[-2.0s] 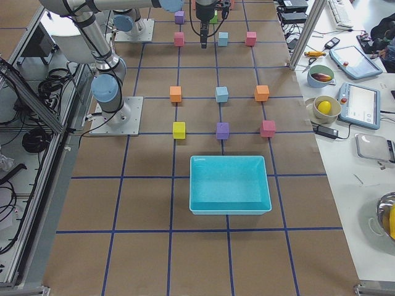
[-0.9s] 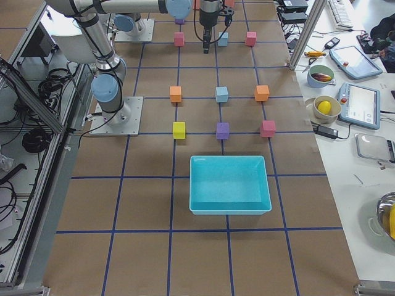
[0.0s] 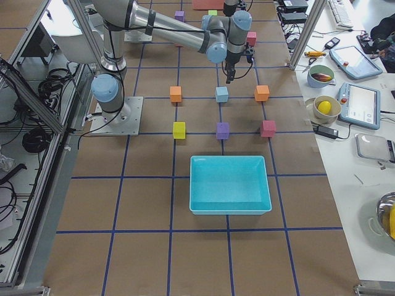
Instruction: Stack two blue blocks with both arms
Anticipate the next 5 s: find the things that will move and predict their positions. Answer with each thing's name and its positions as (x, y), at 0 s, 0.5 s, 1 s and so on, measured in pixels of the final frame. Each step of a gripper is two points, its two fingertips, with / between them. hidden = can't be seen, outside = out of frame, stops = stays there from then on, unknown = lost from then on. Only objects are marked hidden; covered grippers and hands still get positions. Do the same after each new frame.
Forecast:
light blue block: (222, 94) (222, 94) (221, 94) (218, 89) (211, 77) (203, 65) (199, 62) (196, 63) stops
light blue block: hidden hidden hidden (223, 38) (224, 36) (226, 33) (226, 32) (225, 31) (225, 30) (223, 27) (215, 35)
left gripper: (228, 84)/(231, 78) (230, 93)/(232, 87) (227, 97)/(227, 91) (221, 94)/(222, 88) (213, 81)/(214, 75) (205, 69)/(206, 63) (201, 66)/(202, 61) (198, 66)/(199, 61) (198, 67)/(199, 61) (201, 67)/(202, 60) (207, 66)/(207, 60)
right gripper: (228, 28)/(228, 24) (227, 35)/(227, 30) (226, 39)/(226, 34) (226, 41)/(226, 36) (228, 38)/(228, 33) (229, 36)/(229, 31) (229, 35)/(229, 30) (229, 34)/(228, 29) (228, 32)/(228, 27) (226, 30)/(226, 26) (218, 38)/(218, 33)

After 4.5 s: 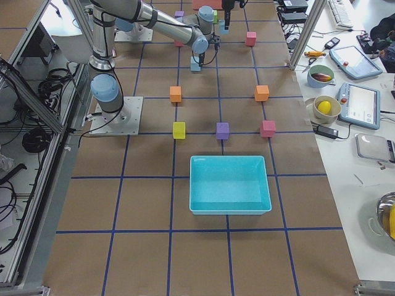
light blue block: (223, 27) (215, 35) (207, 42) (199, 50) (197, 52) (196, 54) stops
left gripper: (201, 67)/(202, 60) (206, 66)/(207, 60) (211, 65)/(212, 59) (216, 64)/(216, 58) (213, 61)/(214, 56) (211, 60)/(212, 54) (209, 59)/(210, 54) stops
right gripper: (226, 30)/(226, 25) (218, 37)/(218, 33) (210, 45)/(210, 40) (203, 53)/(203, 47) (200, 55)/(201, 50) (199, 57)/(200, 52) (200, 58)/(200, 52) (200, 60)/(200, 53) (202, 57)/(202, 51) (203, 51)/(203, 46) (206, 45)/(206, 40)

